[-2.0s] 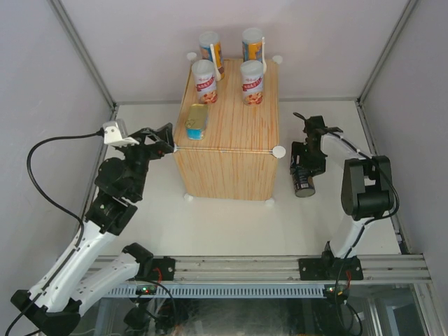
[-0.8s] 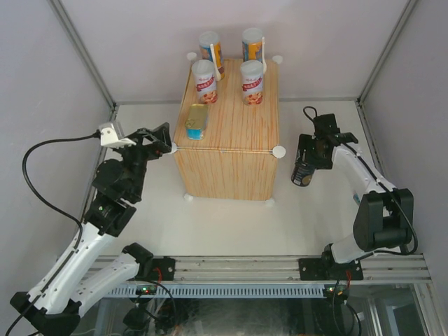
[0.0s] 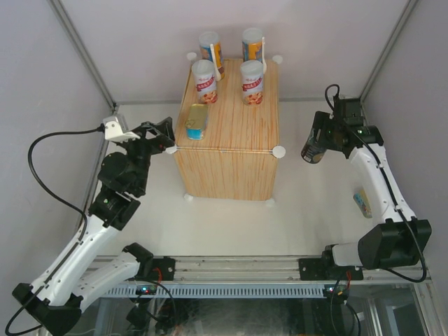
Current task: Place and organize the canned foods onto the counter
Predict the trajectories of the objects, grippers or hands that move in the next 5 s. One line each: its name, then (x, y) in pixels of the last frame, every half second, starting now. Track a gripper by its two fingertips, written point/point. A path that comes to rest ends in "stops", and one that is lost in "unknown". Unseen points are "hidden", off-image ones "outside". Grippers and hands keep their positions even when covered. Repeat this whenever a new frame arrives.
black cylindrical can: (316, 146) (321, 122) (310, 92) (271, 94) (247, 96) (230, 98) stops
robot's right gripper: (310, 140)/(329, 145) (314, 118)/(336, 122) (305, 87)/(331, 87) (259, 91)/(284, 83) (238, 93)/(261, 85) (220, 96)/(242, 87) (217, 95)/(237, 88) (217, 95)/(237, 88) (219, 95)/(239, 88) (220, 94)/(240, 88) (219, 94)/(243, 86)

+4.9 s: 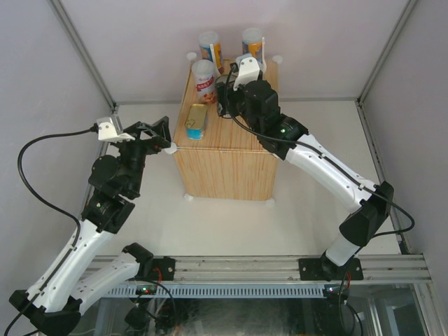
robot's left gripper: (141, 122)/(165, 116) (139, 119)/(164, 114) (137, 117)/(163, 112) (139, 116)/(164, 112) (141, 117)/(166, 113) (147, 116)/(172, 109) (146, 112)/(169, 104) (143, 112)/(166, 103) (132, 114)/(152, 106) (133, 118)/(154, 110) (141, 117)/(162, 110)
robot's right gripper: (219, 94)/(242, 87) (219, 92)/(246, 84) (221, 89)/(251, 80) (224, 86)/(254, 78) (238, 86)/(270, 78) (327, 105)/(360, 115) (336, 157)/(365, 166) (347, 177)/(375, 188) (364, 187)/(386, 205) (363, 188)/(378, 210) (368, 183)/(370, 209)

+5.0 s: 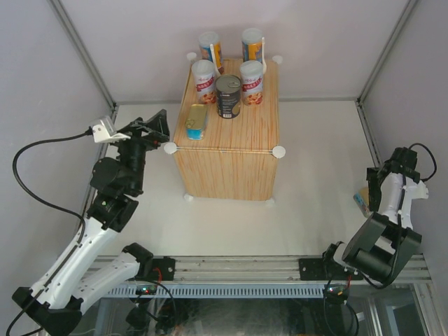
blue rectangular Spam can: (368, 202) (368, 202) (368, 202) (367, 197) (365, 193) (361, 189) (357, 186) stops
robot's right gripper: (369, 182)/(371, 208) (369, 191)/(361, 214) (369, 191)/(359, 214) (370, 187)/(359, 208) (367, 184)/(356, 203) (354, 179)/(345, 197) (352, 176)/(348, 197) (357, 177)/(353, 201) (358, 178)/(354, 202) (356, 178)/(351, 199) (354, 177)/(352, 190)

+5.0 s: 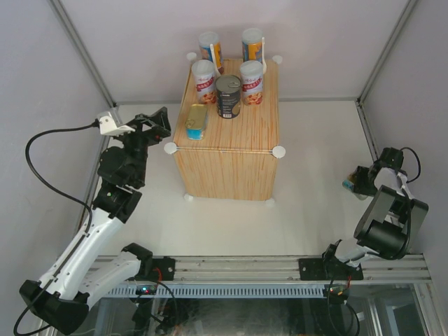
blue rectangular Spam can: (357, 185) (358, 179) (358, 178) (358, 178) (358, 178) (358, 178) (358, 178) (357, 178) (354, 172) (349, 160) (335, 116)
robot's left gripper: (141, 115)/(163, 107) (143, 115)/(165, 107) (138, 114)/(159, 107) (136, 113)/(157, 105) (135, 112)/(156, 104) (135, 112)/(156, 103) (138, 111)/(158, 103) (141, 111)/(161, 102) (139, 112)/(160, 103) (138, 112)/(158, 105) (146, 105)/(163, 105)
robot's right gripper: (354, 178)/(352, 188) (353, 180)/(353, 181) (348, 180)/(348, 181) (351, 162)/(356, 182) (355, 169)/(357, 191) (355, 171)/(356, 192) (361, 163)/(361, 184) (355, 168)/(354, 188) (350, 168)/(350, 180) (345, 154)/(346, 166) (334, 107)/(338, 119)

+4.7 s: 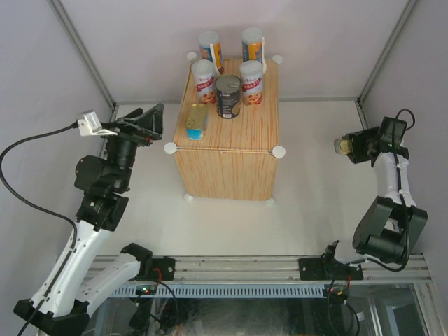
blue rectangular Spam can: (348, 146) (325, 94) (274, 99) (251, 110) (230, 120) (229, 117) (230, 114) (230, 115) (230, 119) stops
robot's left gripper: (141, 108)/(160, 104) (156, 104)/(169, 107) (193, 108)/(204, 115) (213, 115)/(221, 125) (221, 118)/(223, 130) (220, 118)/(220, 131) (220, 116)/(219, 126) (219, 109)/(218, 111) (228, 107)/(226, 116) (228, 103)/(227, 110) (229, 98)/(228, 100)
robot's right gripper: (343, 138)/(345, 151) (316, 90)/(320, 101) (261, 100)/(267, 106) (234, 115)/(238, 118) (219, 125)/(223, 128) (219, 123)/(222, 125) (218, 122)/(221, 124) (219, 117)/(222, 119) (221, 124)/(224, 127) (219, 130)/(221, 131) (218, 131)/(220, 133)

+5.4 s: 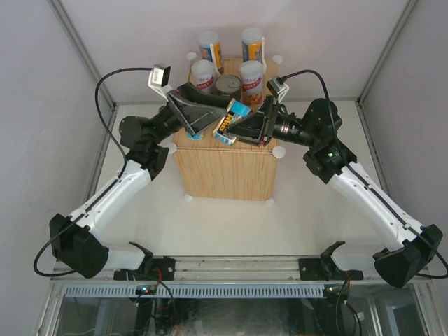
blue rectangular Spam can: (232, 122) (238, 122) (242, 128) (242, 135) (246, 135) (251, 134) (257, 132) (256, 130) (251, 130) (245, 132) (246, 125)
robot's left gripper: (233, 102)/(227, 110) (228, 110)/(230, 116) (217, 114)/(227, 118) (220, 126)/(236, 130) (219, 124)/(238, 128) (222, 117)/(241, 121) (229, 115)/(246, 118) stops
robot's right gripper: (224, 130)/(225, 134) (231, 127)/(233, 131) (234, 132)/(236, 138) (235, 137)/(239, 145) (237, 136)/(241, 145) (243, 135)/(248, 144) (250, 133)/(256, 143) (250, 134)/(256, 142) (242, 134)/(247, 143) (238, 136)/(246, 150) (243, 140)/(252, 152)

